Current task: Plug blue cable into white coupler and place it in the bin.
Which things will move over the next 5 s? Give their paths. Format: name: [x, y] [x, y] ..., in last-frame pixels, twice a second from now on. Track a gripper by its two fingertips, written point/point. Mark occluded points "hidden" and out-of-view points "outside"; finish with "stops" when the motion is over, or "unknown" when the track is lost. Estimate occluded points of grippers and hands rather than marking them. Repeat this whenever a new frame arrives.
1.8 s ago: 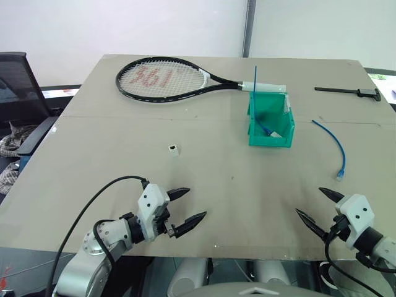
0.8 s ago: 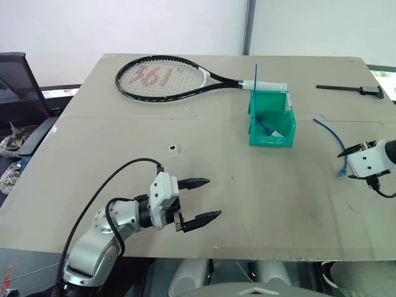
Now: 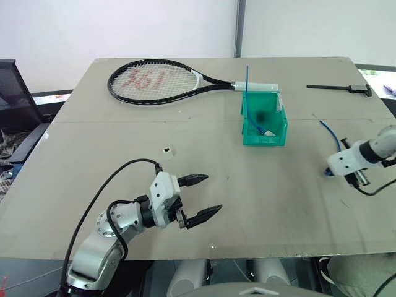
blue ethernet cable: [337, 148] [272, 155] [272, 159] [275, 157] [278, 155] [284, 150] [296, 141] [298, 137] [300, 135] [296, 135] [292, 135]
left gripper: [209, 176]/[223, 205] [193, 165]/[210, 187] [211, 153]/[223, 177] [226, 156]/[235, 173] [241, 158]/[247, 168] [253, 159]/[256, 164] [251, 156]/[254, 164] [248, 155]/[249, 166] [217, 146]/[223, 170] [193, 144]/[201, 165] [169, 141]/[179, 159]
right gripper: [326, 170]/[329, 174] [240, 166]/[242, 170] [254, 153]/[253, 180] [264, 161]/[257, 179] [273, 170]/[261, 179] [277, 170]/[265, 171] [266, 153]/[263, 155] [263, 153]/[261, 155] [262, 153]/[259, 156] [258, 155]/[256, 158] [254, 157]/[252, 160]

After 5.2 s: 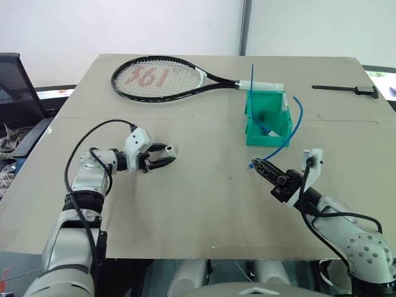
blue ethernet cable: [290, 136] [298, 135] [254, 99] [216, 129] [216, 126] [216, 124] [216, 121] [220, 119] [216, 126] [206, 135] [209, 130]
white coupler: [171, 151] [187, 152] [234, 169] [234, 170] [234, 169] [233, 169] [233, 169] [233, 169] [233, 169] [233, 169] [235, 165]
left gripper: [169, 146]/[176, 158] [189, 150]/[192, 158] [236, 167]/[237, 175] [235, 168]/[237, 175] [235, 168]/[237, 175] [235, 168]/[236, 175] [235, 168]/[236, 175] [235, 168]/[236, 175] [235, 168]/[236, 175] [234, 168]/[236, 176] [238, 161]/[240, 168]
right gripper: [254, 158]/[252, 161] [263, 161]/[259, 164] [248, 149]/[246, 155] [231, 164]/[231, 170] [230, 163]/[230, 168] [229, 161]/[230, 167] [228, 159]/[229, 165] [231, 157]/[231, 163] [231, 158]/[232, 164] [229, 157]/[230, 165] [242, 139]/[237, 159]

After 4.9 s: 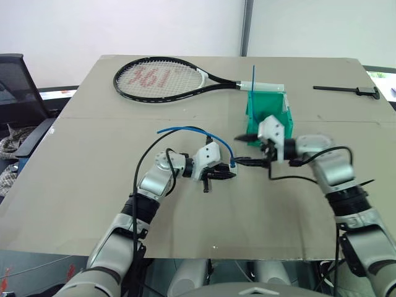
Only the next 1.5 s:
blue ethernet cable: [205, 133] [225, 120] [245, 108] [246, 103]
white coupler: [233, 169] [243, 152] [252, 134] [251, 128]
left gripper: [235, 168]/[236, 175] [252, 136]/[253, 142] [270, 105]/[270, 109] [246, 93]/[260, 100]
right gripper: [234, 139]/[231, 160] [274, 141]/[260, 158] [314, 143]/[289, 157] [329, 142]/[299, 155]

